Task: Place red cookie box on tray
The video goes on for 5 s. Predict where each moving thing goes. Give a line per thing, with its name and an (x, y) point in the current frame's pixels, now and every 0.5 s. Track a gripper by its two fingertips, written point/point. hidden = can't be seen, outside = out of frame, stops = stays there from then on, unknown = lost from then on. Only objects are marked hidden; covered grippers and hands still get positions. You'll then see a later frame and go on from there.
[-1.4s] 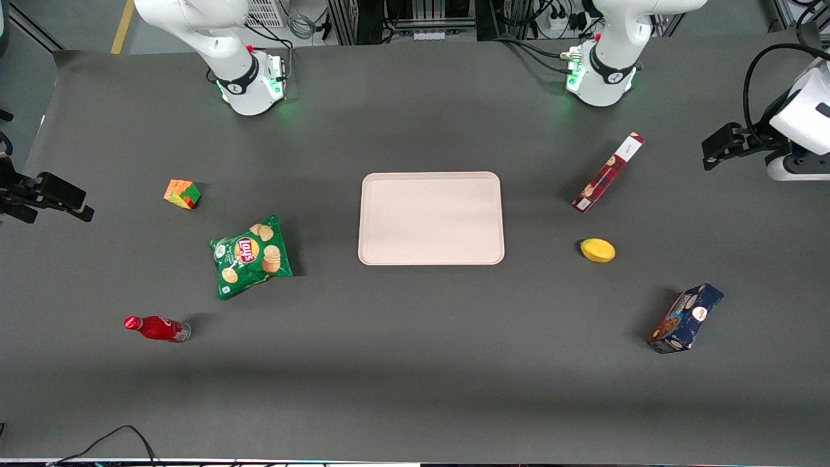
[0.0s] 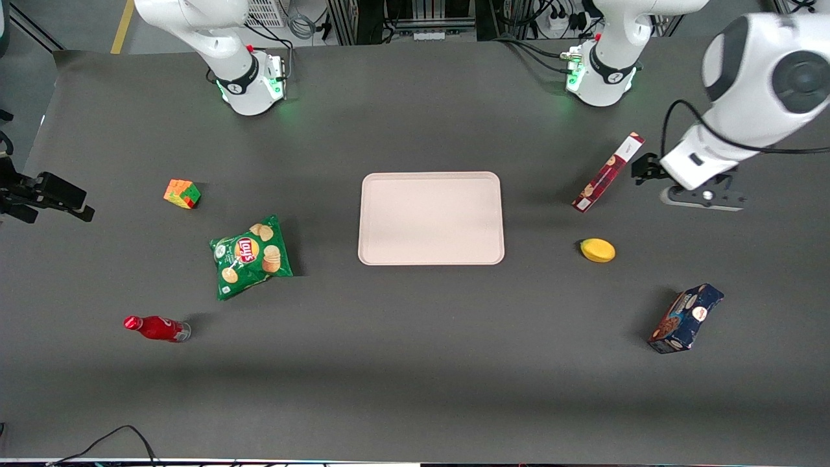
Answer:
red cookie box: (608, 171) (608, 171) (608, 171) (608, 171) (608, 171) (609, 172) (615, 175) (623, 179) (589, 192) (514, 216) (481, 225)
gripper: (638, 180)/(683, 184) (614, 173)/(651, 181) (598, 163)/(631, 175) (587, 171)/(617, 185) (590, 170)/(619, 185) (597, 172)/(613, 181) (604, 173)/(613, 178) (616, 180)/(627, 185) (584, 195)/(597, 198) (504, 223)/(517, 223) (472, 232)/(483, 232)

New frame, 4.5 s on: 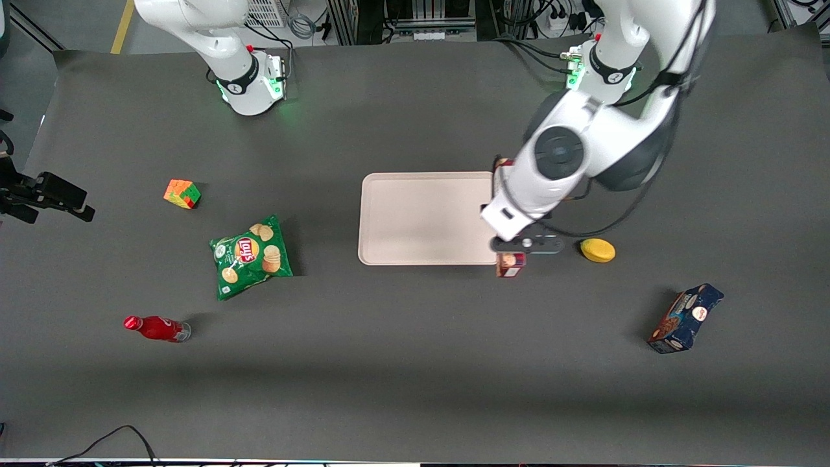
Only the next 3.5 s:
red cookie box: (508, 218) (479, 225) (482, 220) stops
gripper: (501, 224)/(513, 224) (472, 232)/(483, 231) (477, 225)/(487, 225) (481, 217)/(491, 217) (476, 217)/(494, 216) (468, 219)/(502, 217) (489, 234)/(529, 232) (610, 236)/(659, 235)

